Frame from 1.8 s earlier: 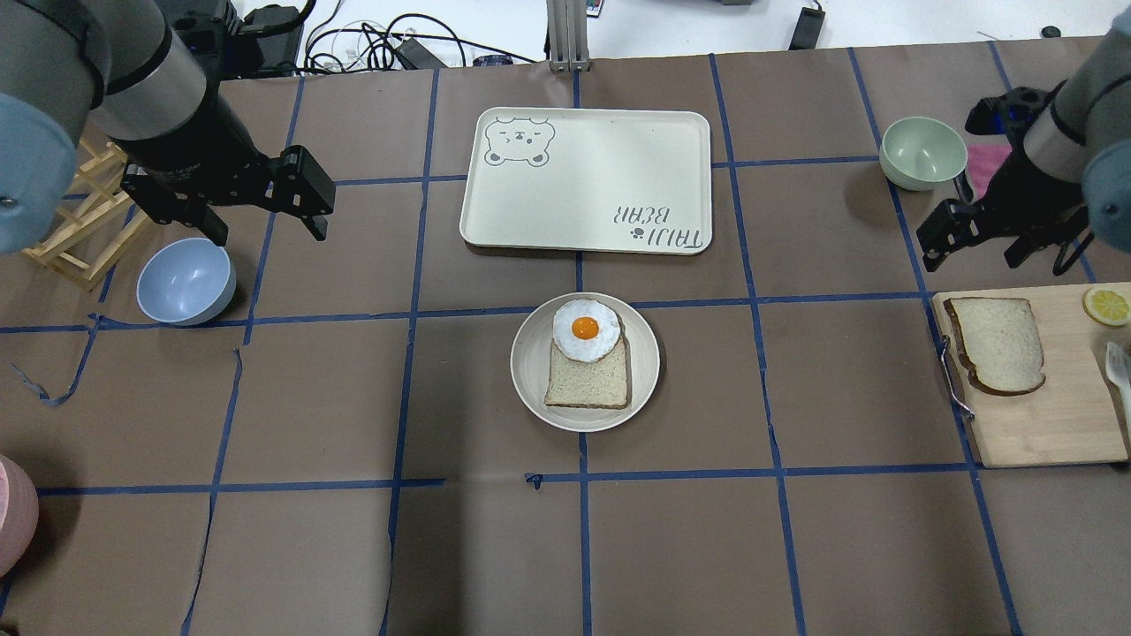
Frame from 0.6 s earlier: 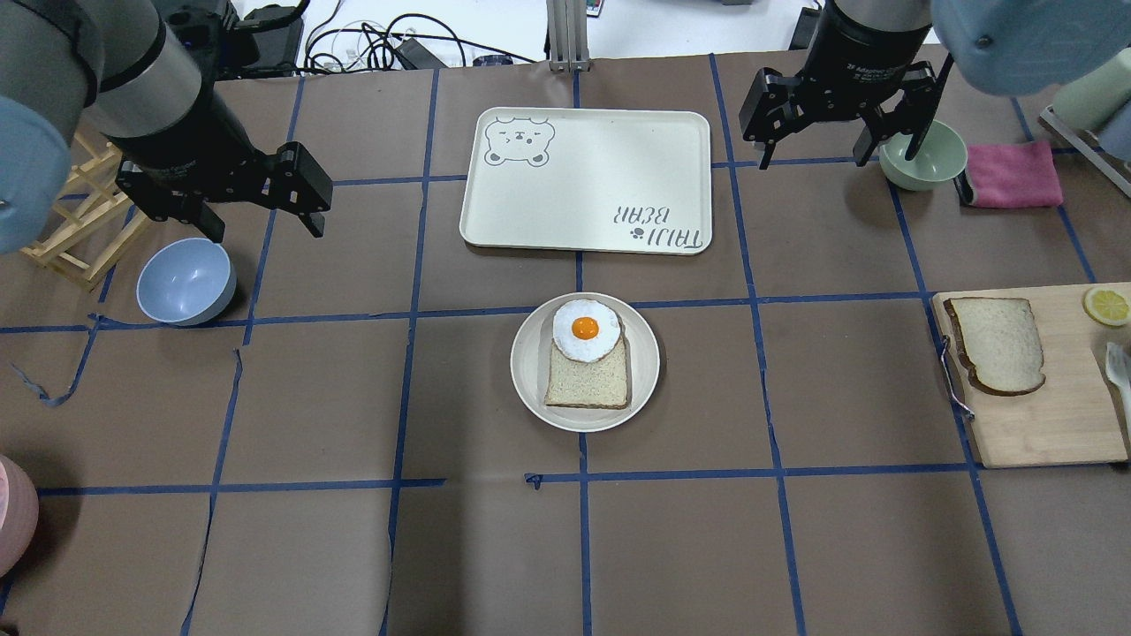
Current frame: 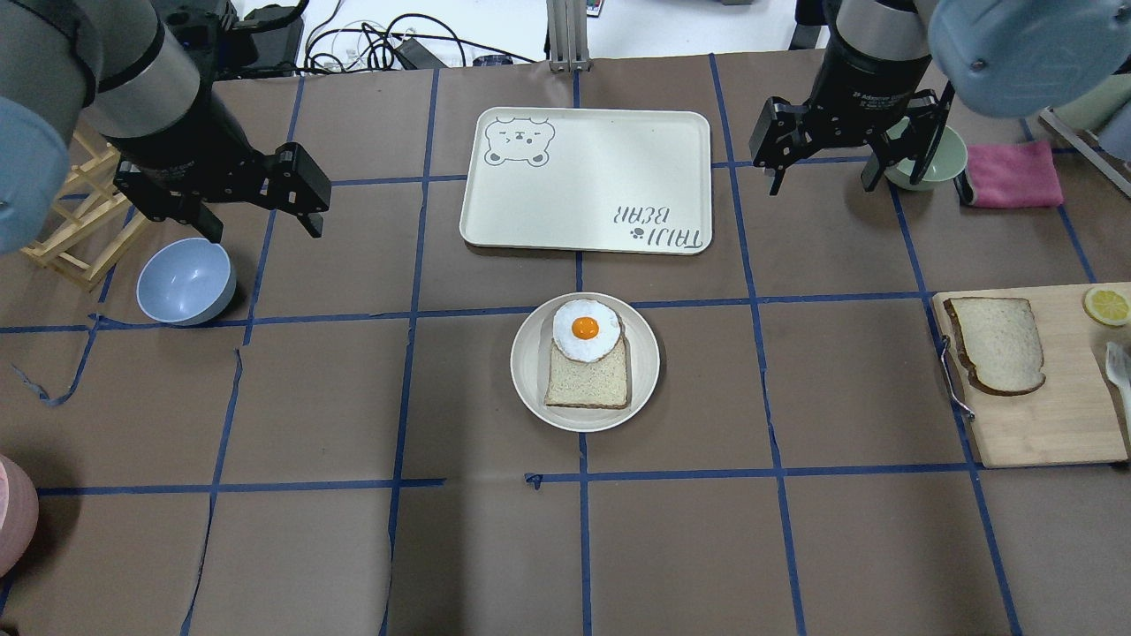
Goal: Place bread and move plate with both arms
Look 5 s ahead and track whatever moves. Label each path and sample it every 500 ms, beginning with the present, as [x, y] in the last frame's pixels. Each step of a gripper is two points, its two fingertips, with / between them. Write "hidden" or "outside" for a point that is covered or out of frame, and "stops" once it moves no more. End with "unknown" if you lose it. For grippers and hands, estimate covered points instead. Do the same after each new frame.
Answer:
robot's right gripper: [776, 187]/[863, 185] [836, 220]/[920, 216] [906, 282]/[981, 283] [922, 337]/[986, 338] [947, 354]/[982, 352] [964, 371]/[972, 371] [974, 354]/[981, 353] [965, 334]/[968, 334] [921, 324]/[924, 323] [775, 320]/[778, 320] [594, 329]/[597, 329]

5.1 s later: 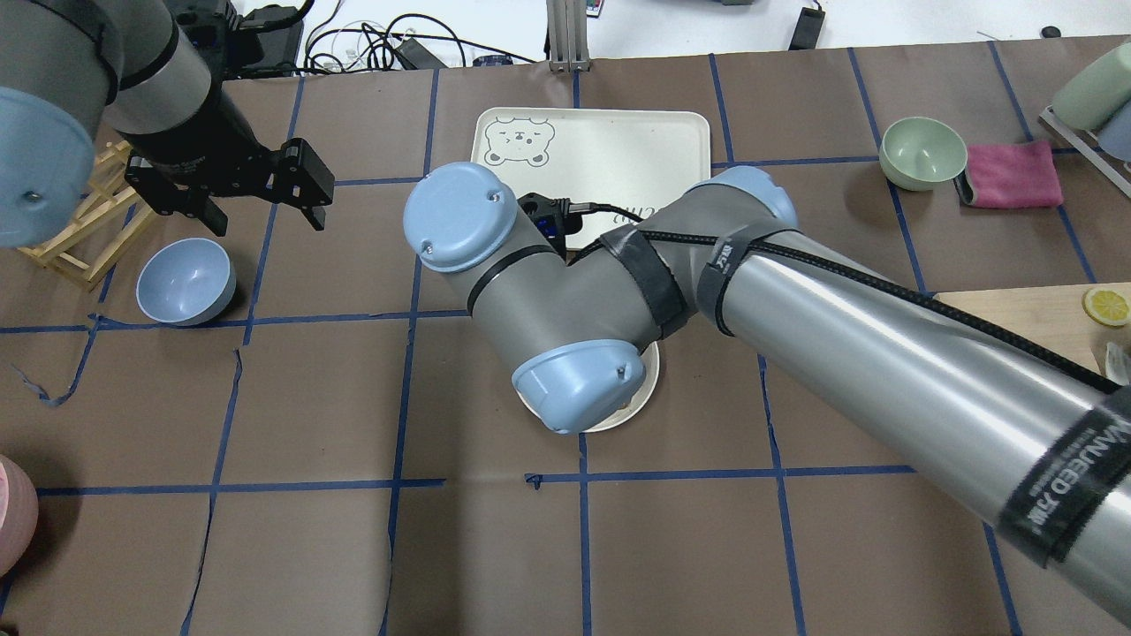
robot's left gripper: [228, 228]/[317, 223] [227, 229]/[317, 224] [231, 230]/[320, 224] [233, 237]/[321, 231] [268, 258]/[350, 250] [371, 300]/[442, 293] [437, 325]/[503, 321] [468, 331]/[527, 329] [485, 345]/[522, 345] [490, 358]/[526, 358] [501, 363]/[525, 363]
robot's right gripper: [577, 335]/[579, 335] [559, 349]/[562, 348] [563, 343]/[569, 342] [595, 223]/[653, 225] [688, 140]/[774, 138] [717, 121]/[804, 118] [736, 112]/[827, 111] [741, 116]/[835, 116] [743, 125]/[838, 120] stops

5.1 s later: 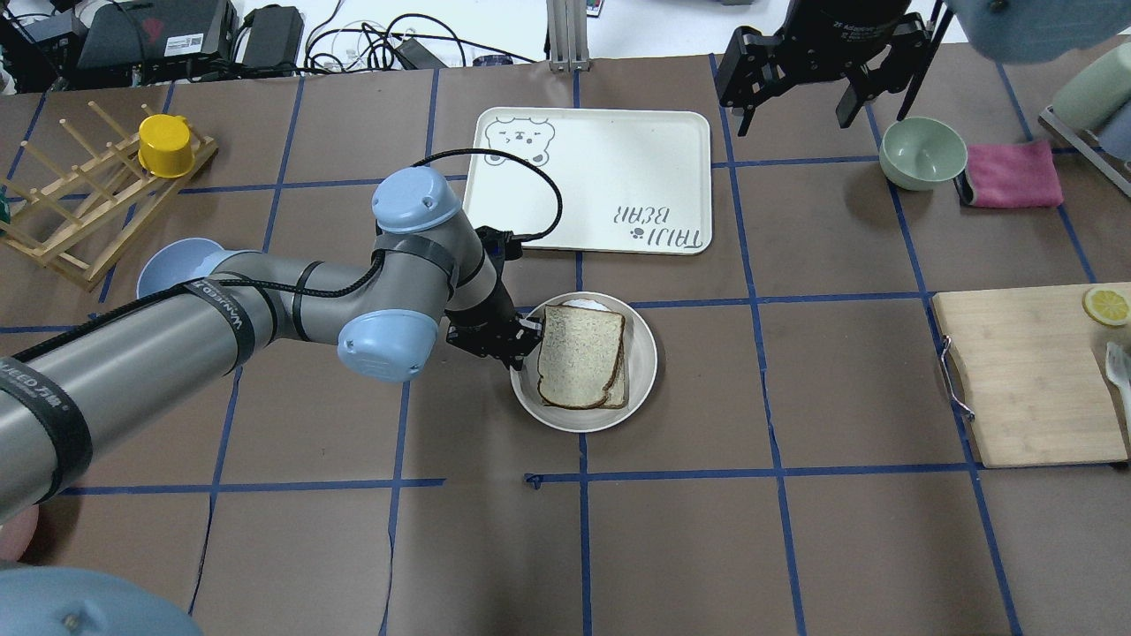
bread slice with dark crust: [580, 355] [589, 349] [584, 303] [579, 247] [586, 188] [595, 167] [598, 163] stops
round white plate: [583, 362] [589, 356] [585, 310] [580, 255] [583, 196] [589, 172] [593, 167] stops
pale square bread slice: [587, 366] [593, 361] [588, 315] [584, 260] [587, 200] [594, 176] [597, 170] stops
robot's left gripper: [507, 364]/[521, 364] [518, 357]/[521, 357] [509, 318]/[513, 318] [505, 257]/[508, 257] [513, 193]/[516, 192] [522, 175]/[524, 174] [524, 167]/[530, 165] [493, 148]/[533, 137] [407, 128]/[464, 108] [330, 163]/[399, 145] [253, 210]/[335, 192]

